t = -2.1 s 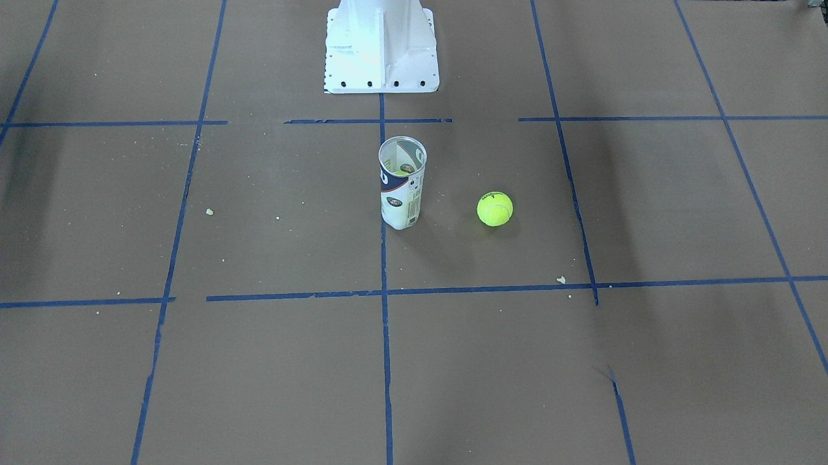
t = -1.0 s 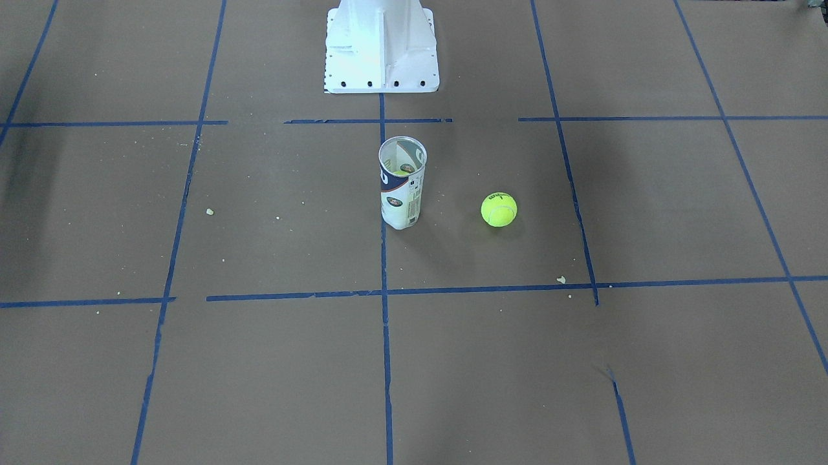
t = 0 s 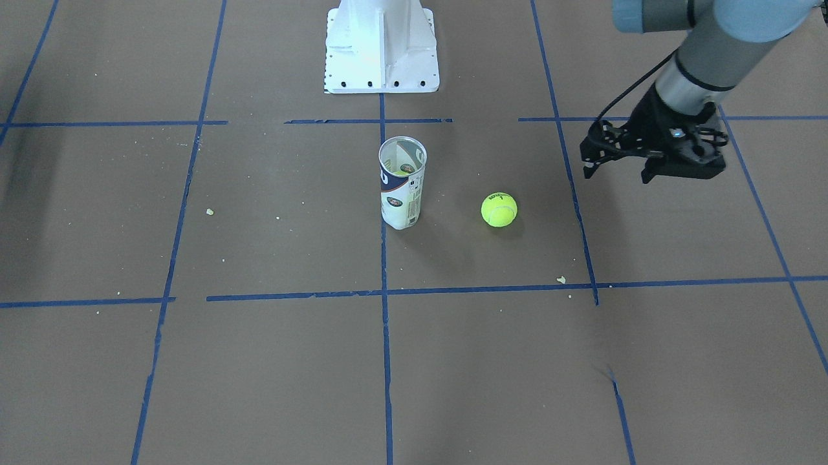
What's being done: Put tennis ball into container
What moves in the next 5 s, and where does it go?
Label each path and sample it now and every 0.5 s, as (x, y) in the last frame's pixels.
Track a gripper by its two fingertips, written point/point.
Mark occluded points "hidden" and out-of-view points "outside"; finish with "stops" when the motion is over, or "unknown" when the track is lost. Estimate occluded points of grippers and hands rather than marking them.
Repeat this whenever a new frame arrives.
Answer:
yellow tennis ball: (499, 209) (499, 209) (499, 209) (499, 209) (499, 209) (500, 208) (512, 193) (524, 178) (532, 163) (482, 154) (432, 145)
robot's left gripper: (643, 179)/(590, 175) (569, 183)/(522, 183) (534, 194)/(491, 195) (524, 201)/(483, 202) (524, 210)/(483, 211) (521, 210)/(480, 211) (514, 212)/(484, 212) (533, 190)/(501, 191) (554, 138)/(513, 141) (490, 108)/(448, 112) (424, 125)/(385, 131)

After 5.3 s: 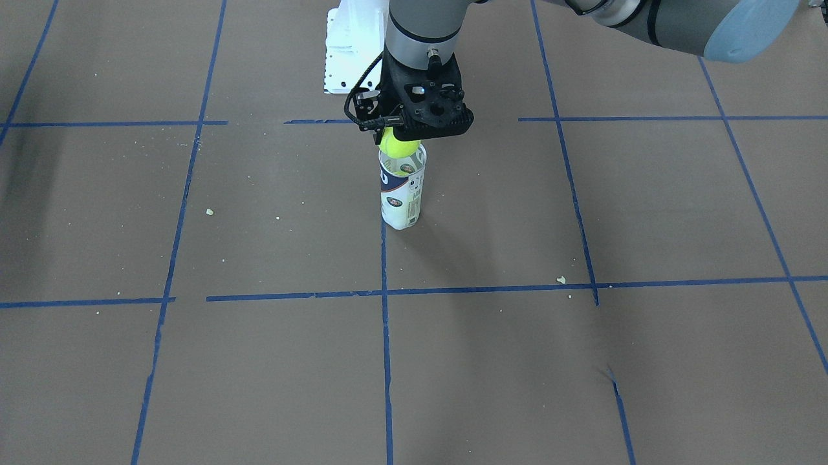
yellow tennis ball: (399, 138) (404, 149) (404, 155) (403, 160) stops
robot's left gripper: (418, 138)/(380, 143) (423, 145)/(386, 150) (430, 142)/(380, 148) (446, 127)/(390, 130) (535, 148)/(476, 146) (762, 194)/(694, 187) outside outside outside stops

